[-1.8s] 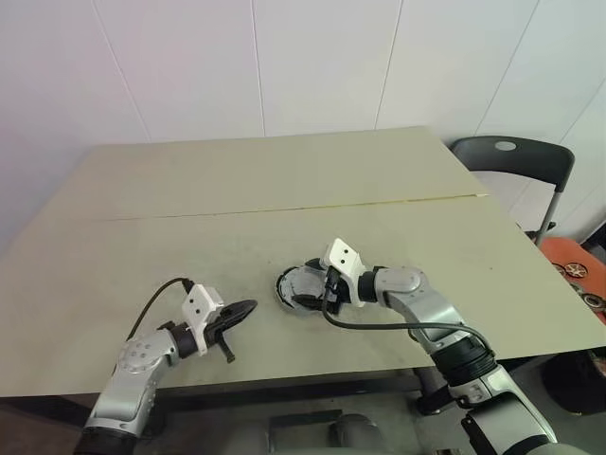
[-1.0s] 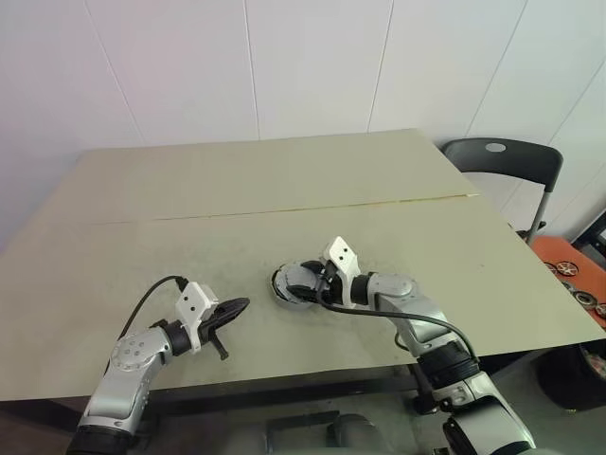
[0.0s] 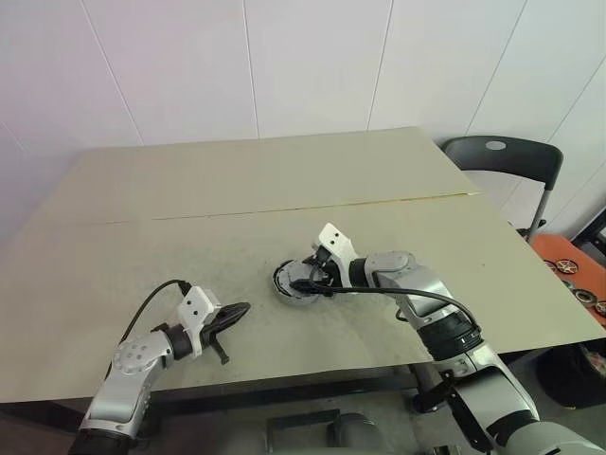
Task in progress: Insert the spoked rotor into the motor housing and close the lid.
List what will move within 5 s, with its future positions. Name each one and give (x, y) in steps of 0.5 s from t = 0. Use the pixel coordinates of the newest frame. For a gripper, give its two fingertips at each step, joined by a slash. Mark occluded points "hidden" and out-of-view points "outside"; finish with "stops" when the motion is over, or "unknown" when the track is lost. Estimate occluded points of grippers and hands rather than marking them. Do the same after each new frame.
gray motor housing: (296, 282) (298, 280) (300, 277) (299, 278) (299, 278) (299, 278) (300, 280) (301, 283) (309, 290) stops
left gripper: (250, 305)/(248, 303) (250, 308)/(248, 306) (252, 310)/(250, 308) stops

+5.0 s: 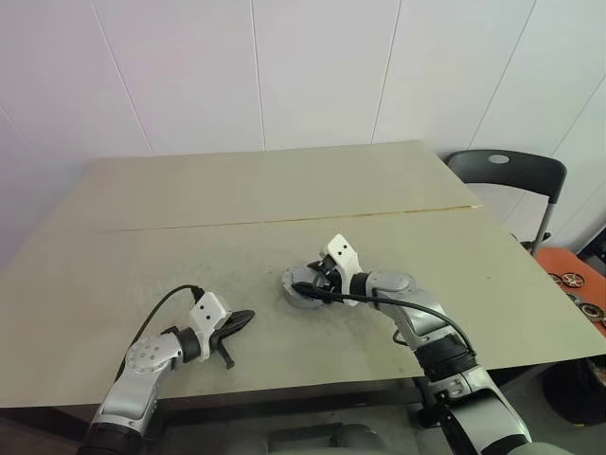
round gray lid: (305, 283) (302, 280) (300, 275) (297, 273) (296, 266) (309, 254) (308, 252) stops
gray motor housing: (305, 288) (302, 285) (300, 281) (297, 279) (296, 271) (309, 260) (308, 258) stops
left gripper: (255, 313)/(253, 311) (252, 311)/(250, 309) (252, 311)/(250, 309) (244, 319)/(242, 318) (232, 334)/(229, 333) (248, 317)/(245, 315) (257, 308)/(254, 306) (258, 305)/(255, 303) (259, 302)/(257, 300) (269, 279)/(266, 277) (291, 250)/(288, 248)
right gripper: (292, 285)/(307, 265) (288, 282)/(304, 263) (286, 278)/(304, 259) (283, 276)/(300, 257) (283, 271)/(297, 250) (295, 257)/(312, 239) (294, 252)/(312, 236) (294, 253)/(312, 236) (294, 254)/(311, 235) stops

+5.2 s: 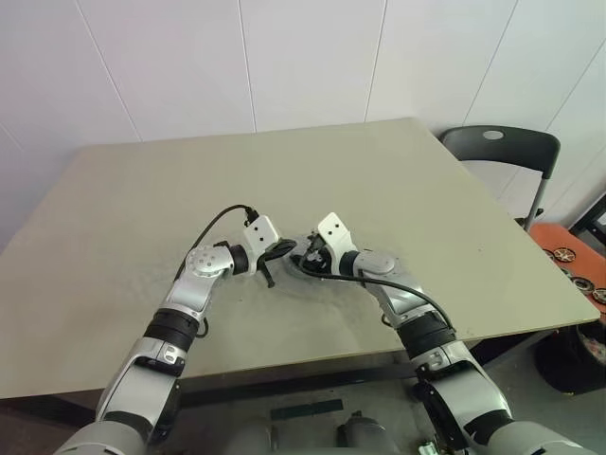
round gray lid: (304, 252) (303, 253) (303, 253) (302, 253) (301, 253) (298, 253) (289, 253) (279, 253) stops
gray motor housing: (304, 258) (303, 258) (303, 259) (302, 259) (301, 260) (298, 260) (289, 260) (279, 260) stops
left gripper: (296, 244)/(294, 241) (296, 249)/(293, 246) (295, 255)/(293, 252) (299, 252)/(296, 249) (298, 253)/(295, 250) (294, 253)/(291, 250) (290, 252)/(287, 249) (286, 256)/(284, 253) (284, 257)/(281, 254) (263, 247)/(259, 246) (253, 241)/(250, 242)
right gripper: (290, 257)/(307, 237) (292, 257)/(313, 239) (294, 258)/(319, 241) (301, 246)/(326, 236) (307, 244)/(325, 242) (306, 243)/(319, 253) (297, 242)/(308, 259) (291, 247)/(297, 256) (288, 246)/(295, 254) (293, 243)/(297, 251) (299, 238)/(302, 245)

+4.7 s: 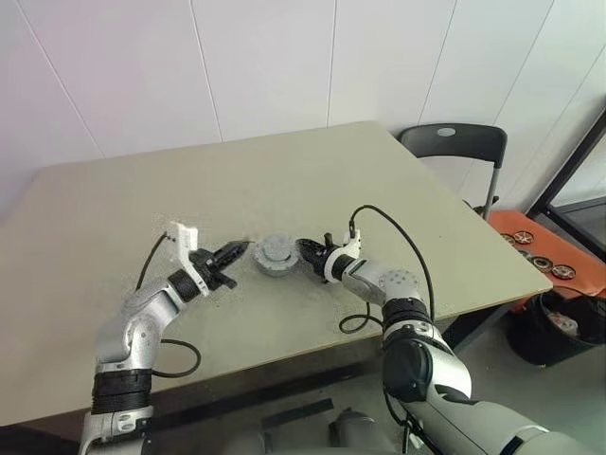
round gray lid: (276, 251) (278, 252) (279, 252) (282, 252) (289, 252) (291, 252) (289, 252) (277, 252) (270, 253) (262, 254) (257, 252)
gray motor housing: (276, 258) (278, 258) (279, 259) (282, 259) (289, 259) (291, 258) (289, 259) (277, 259) (270, 260) (262, 261) (257, 259)
left gripper: (249, 243)/(245, 244) (256, 239)/(253, 241) (285, 225)/(282, 224) (283, 244)/(280, 242) (290, 246)/(287, 244) (290, 246)/(287, 243) (286, 246)/(283, 244) (279, 248)/(276, 246) (261, 248)/(259, 246) (269, 250)/(266, 248) (264, 247)/(261, 246)
right gripper: (296, 241)/(299, 248) (300, 235)/(304, 243) (302, 233)/(306, 241) (304, 232)/(309, 241) (309, 233)/(313, 242) (309, 239)/(318, 252) (304, 244)/(319, 264) (290, 243)/(306, 265) (283, 242)/(298, 265) (267, 244)/(282, 268) (270, 253)/(277, 264)

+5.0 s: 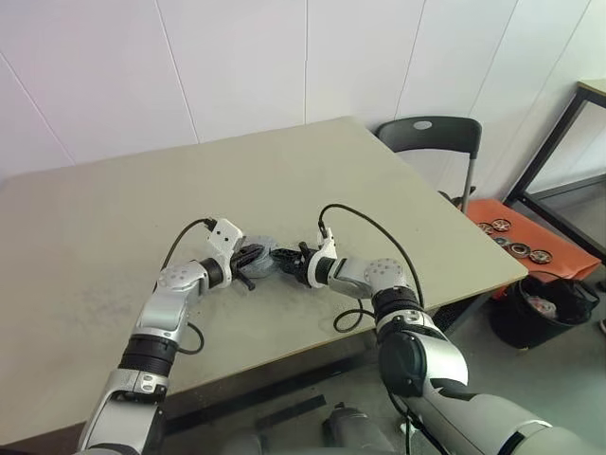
round gray lid: (257, 252) (260, 247) (264, 241) (268, 231) (267, 216) (259, 207) (257, 209) (258, 208) (226, 215) (173, 229) (163, 242)
gray motor housing: (257, 259) (260, 253) (264, 247) (268, 237) (267, 221) (260, 213) (258, 215) (258, 214) (227, 221) (173, 235) (164, 248)
left gripper: (264, 247)/(261, 246) (247, 242)/(245, 243) (231, 236)/(228, 240) (224, 230)/(221, 237) (251, 221)/(249, 233) (264, 209)/(262, 226) (261, 204)/(259, 221) (261, 202)/(259, 218) (229, 209)/(229, 225) (176, 224)/(177, 239) (165, 234)/(167, 249)
right gripper: (270, 253)/(277, 264) (274, 247)/(281, 258) (279, 241)/(284, 253) (283, 232)/(288, 245) (283, 219)/(286, 233) (278, 211)/(281, 226) (276, 213)/(279, 229) (277, 213)/(280, 228) (276, 205)/(278, 222) (275, 197)/(275, 215) (272, 197)/(272, 214)

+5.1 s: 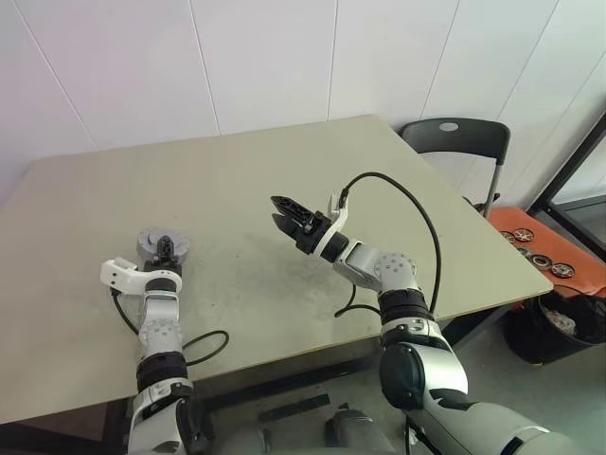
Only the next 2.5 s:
round gray lid: (163, 245) (156, 247) (139, 256) (156, 246) stops
gray motor housing: (164, 250) (157, 253) (140, 262) (157, 252) stops
left gripper: (166, 236)/(168, 251) (162, 233)/(163, 254) (137, 246)/(139, 266) (99, 236)/(102, 265) (161, 233)/(132, 244) (226, 262)/(195, 251)
right gripper: (271, 197)/(272, 214) (268, 198)/(270, 215) (269, 200)/(271, 217) (266, 209)/(270, 224) (277, 226)/(289, 221) (292, 243)/(312, 222)

